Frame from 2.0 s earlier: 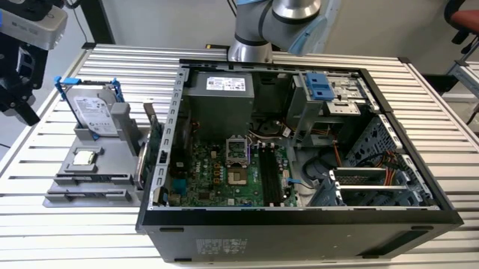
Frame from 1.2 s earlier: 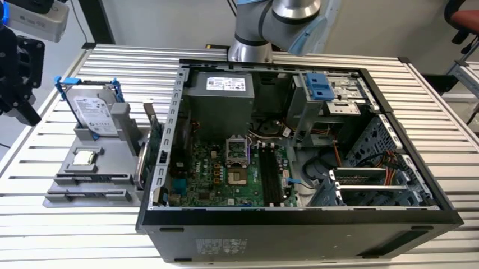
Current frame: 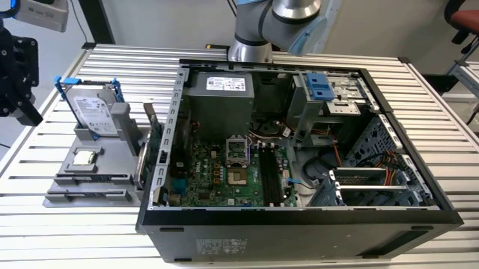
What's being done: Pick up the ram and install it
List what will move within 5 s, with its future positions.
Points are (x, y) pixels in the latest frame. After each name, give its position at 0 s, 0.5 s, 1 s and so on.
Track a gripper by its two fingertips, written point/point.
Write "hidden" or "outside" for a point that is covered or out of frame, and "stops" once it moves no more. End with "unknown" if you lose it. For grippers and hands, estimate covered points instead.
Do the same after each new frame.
gripper: (33, 120)/(33, 120) (33, 121)/(33, 121) (33, 121)/(33, 121) (34, 121)/(34, 121) (38, 120)/(38, 120) (40, 118)/(40, 118) (43, 115)/(43, 115) (43, 115)/(43, 115) (45, 103)/(35, 123) (49, 88)/(25, 133) (49, 88)/(25, 133)

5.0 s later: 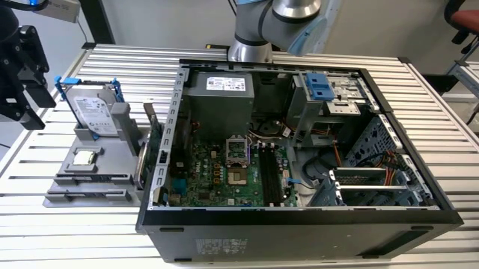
gripper: (49, 88)/(25, 133) (50, 87)/(27, 133) (52, 87)/(31, 133) (55, 92)/(34, 137) (55, 92)/(34, 138) (57, 95)/(36, 141) (60, 99)/(39, 144) (63, 103)/(43, 149) (65, 107)/(45, 152) (68, 111)/(48, 156) (70, 115)/(51, 160)

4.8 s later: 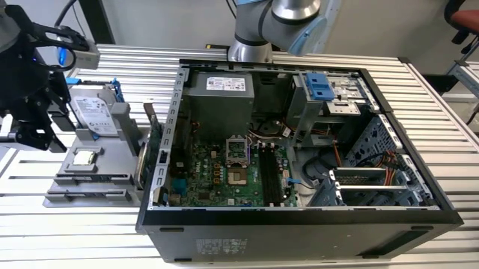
gripper: (69, 114)/(50, 158) (72, 118)/(53, 162) (74, 121)/(56, 165) (76, 125)/(59, 168) (78, 128)/(61, 172) (80, 132)/(64, 175) (82, 135)/(66, 178) (84, 138)/(69, 181) (84, 144)/(69, 187) (84, 151)/(68, 195) (84, 160)/(69, 205)

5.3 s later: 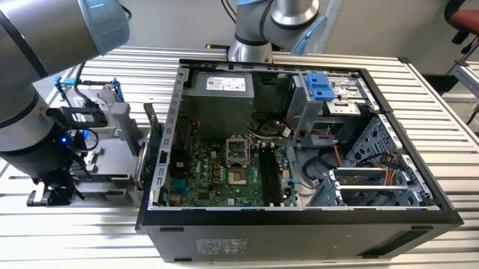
gripper: (85, 164)/(70, 209) (87, 167)/(72, 211) (92, 169)/(79, 213) (94, 169)/(81, 212) (95, 170)/(81, 213) (96, 170)/(81, 213) (96, 170)/(81, 213) (91, 193)/(91, 193) stops

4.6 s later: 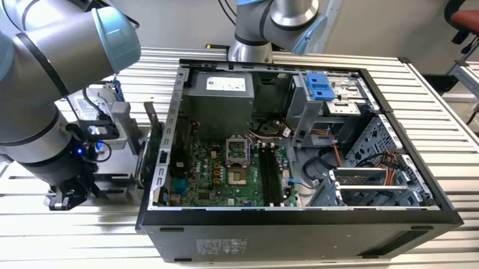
RAM stick: (87, 194) (86, 193) (86, 193) (86, 192) (85, 192) (83, 189) (81, 187) (79, 184) (76, 182) (75, 180) (73, 178)
gripper: (91, 193)/(91, 193) (92, 193)/(92, 193) (92, 194)/(92, 194) (91, 193)/(91, 193) (91, 193)/(91, 193) (89, 190)/(89, 190) (87, 187)/(87, 187) (85, 185)/(85, 185) (83, 183)/(83, 183) (80, 179)/(80, 179) (77, 176)/(77, 176)

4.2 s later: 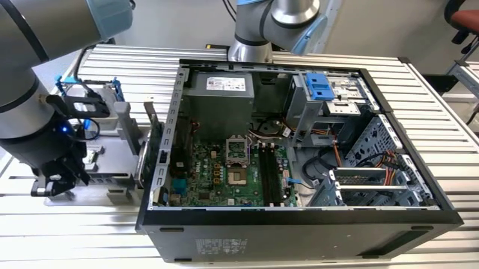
RAM stick: (76, 181) (74, 179) (73, 177) (71, 176) (69, 174) (67, 172) (64, 167) (61, 164) (58, 160) (55, 155) (52, 151)
gripper: (82, 181)/(82, 181) (79, 178)/(79, 178) (76, 175)/(76, 175) (74, 174)/(74, 174) (72, 172)/(72, 172) (70, 169)/(70, 169) (67, 166)/(67, 166) (64, 163)/(64, 163) (61, 159)/(61, 159) (58, 155)/(58, 155) (54, 151)/(54, 151)

